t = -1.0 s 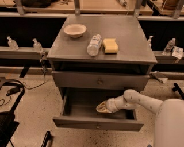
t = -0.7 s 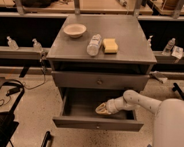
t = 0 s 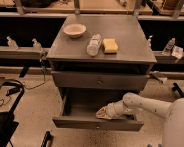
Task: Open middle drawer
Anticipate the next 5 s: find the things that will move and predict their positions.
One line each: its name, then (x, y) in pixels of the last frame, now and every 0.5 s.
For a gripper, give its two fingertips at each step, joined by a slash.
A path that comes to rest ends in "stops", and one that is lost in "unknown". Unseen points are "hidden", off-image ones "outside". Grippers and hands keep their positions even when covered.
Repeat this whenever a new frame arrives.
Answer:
robot gripper: (96, 114)/(97, 116) (97, 116)/(97, 118) (98, 117)/(99, 119) stops

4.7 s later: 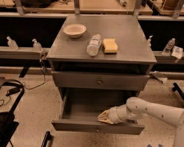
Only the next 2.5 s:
robot gripper: (98, 117)/(98, 119) (98, 117)/(98, 119) (98, 117)/(98, 119) (98, 116)/(98, 118) (99, 112)/(99, 114) (99, 109)/(99, 111)

